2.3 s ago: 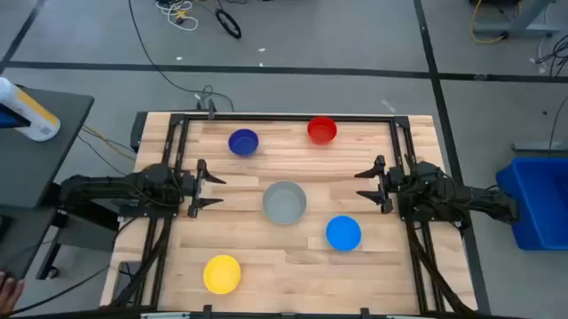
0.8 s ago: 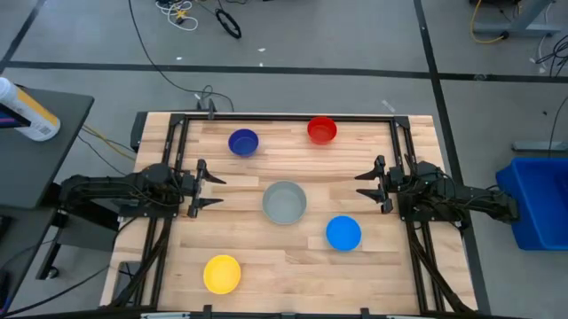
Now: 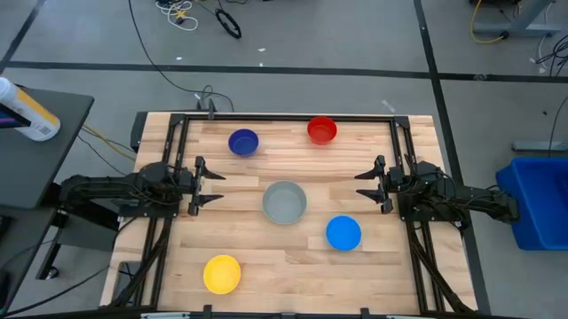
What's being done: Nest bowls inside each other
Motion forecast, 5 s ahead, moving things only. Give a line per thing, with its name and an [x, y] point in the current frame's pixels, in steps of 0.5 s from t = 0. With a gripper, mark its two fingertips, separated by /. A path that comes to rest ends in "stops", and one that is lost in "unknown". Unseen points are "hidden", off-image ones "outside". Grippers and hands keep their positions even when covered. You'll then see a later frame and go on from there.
red bowl: [322, 130] [322, 130] [322, 130] [322, 130] [322, 130] [322, 130] [322, 130] [322, 130] [312, 138] [295, 160] [285, 188]
robot's left gripper: [226, 179]/[224, 196] [224, 168]/[225, 184] stops
robot's right gripper: [356, 190]/[354, 177] [357, 190]/[354, 178] [359, 187]/[355, 175] [344, 178]/[347, 170] [313, 155]/[317, 146] [318, 134]/[322, 128] [317, 146]/[322, 138] [318, 146]/[319, 144] [306, 154]/[306, 154] [290, 170]/[290, 170] [280, 204]/[280, 204]

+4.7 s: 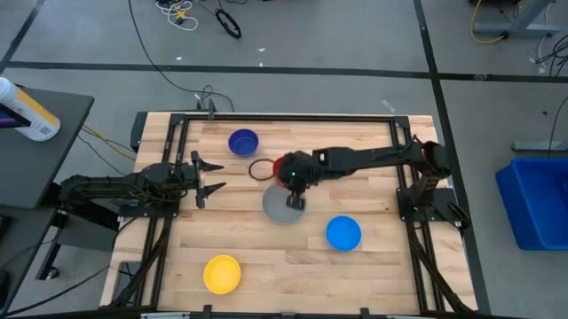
red bowl: [288, 171] [284, 195] [285, 201] stops
light blue bowl: [343, 233] [343, 233] [343, 233] [343, 233] [343, 233] [343, 233] [343, 233] [343, 233] [342, 233] [329, 233] [303, 217]
robot's right gripper: [286, 185]/[286, 185] [283, 209]/[283, 209] [280, 217]/[282, 209] [292, 215]/[297, 201] [326, 219]/[333, 207] [348, 213]/[356, 202] [349, 216]/[357, 206] [342, 224]/[349, 214] [345, 225]/[350, 218] [336, 219]/[336, 219] [311, 205]/[311, 205]

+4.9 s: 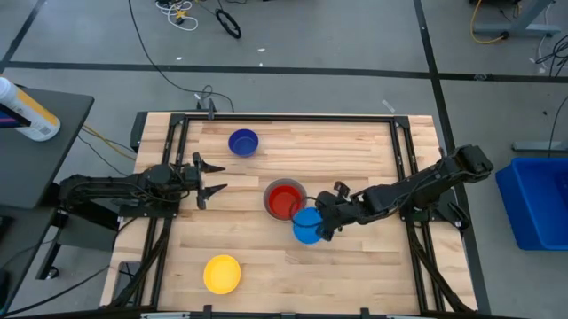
light blue bowl: [309, 225] [287, 192] [285, 191] [284, 196] [284, 199] stops
robot's right gripper: [316, 210]/[316, 210] [296, 173]/[296, 173] [291, 179]/[291, 179] [291, 182]/[291, 182] [292, 186]/[292, 186] [291, 191]/[292, 190] [286, 192]/[291, 183] [268, 164]/[270, 153] [302, 170]/[305, 160] [341, 177]/[342, 168] [352, 189]/[352, 179]

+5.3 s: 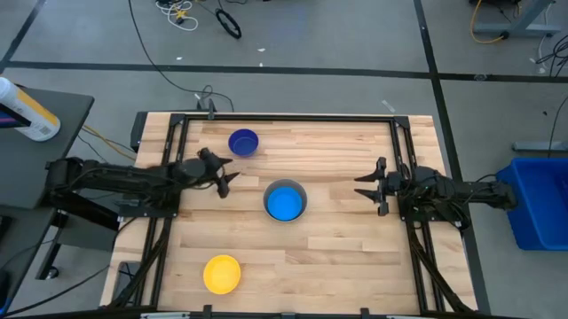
dark blue bowl: [243, 143] [243, 143] [243, 143] [243, 143] [247, 138] [260, 144] [273, 167] [281, 195] [283, 200] stops
robot's left gripper: [233, 161]/[240, 173] [245, 147]/[252, 159] [250, 148]/[256, 158] [252, 152]/[253, 153] [249, 152]/[249, 152] [264, 153]/[264, 153] [273, 191]/[273, 191] [277, 209]/[277, 209] [278, 211]/[278, 211] [279, 217]/[279, 217] [283, 211]/[281, 217]

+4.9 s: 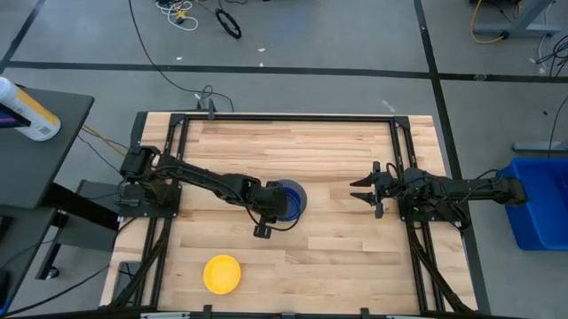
yellow bowl: [222, 275] [222, 275] [222, 275] [222, 275] [222, 275] [222, 275] [232, 268] [261, 233] [275, 203] [281, 201] [280, 204]
robot's left gripper: [282, 214]/[281, 217] [285, 203]/[282, 218] [254, 215]/[251, 231] [231, 245]/[228, 262] [230, 251]/[228, 267] [228, 255]/[227, 264] [235, 255]/[235, 256] [264, 214]/[264, 214] [277, 181]/[277, 182] [285, 185]/[285, 185] [284, 189]/[284, 190]

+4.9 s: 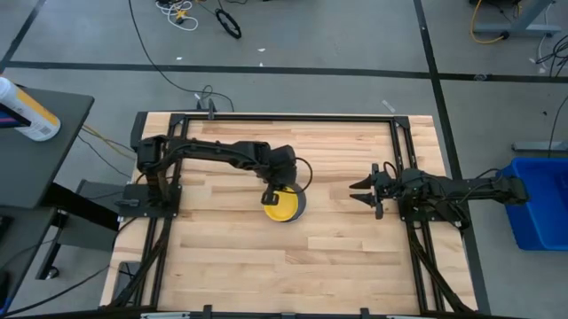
robot's left gripper: [285, 189]/[285, 189] [284, 191]/[284, 192] [286, 181]/[282, 195] [275, 152]/[273, 172] [235, 190]/[224, 208] [220, 203]/[208, 220] [223, 190]/[216, 208] [224, 184]/[220, 201] stops

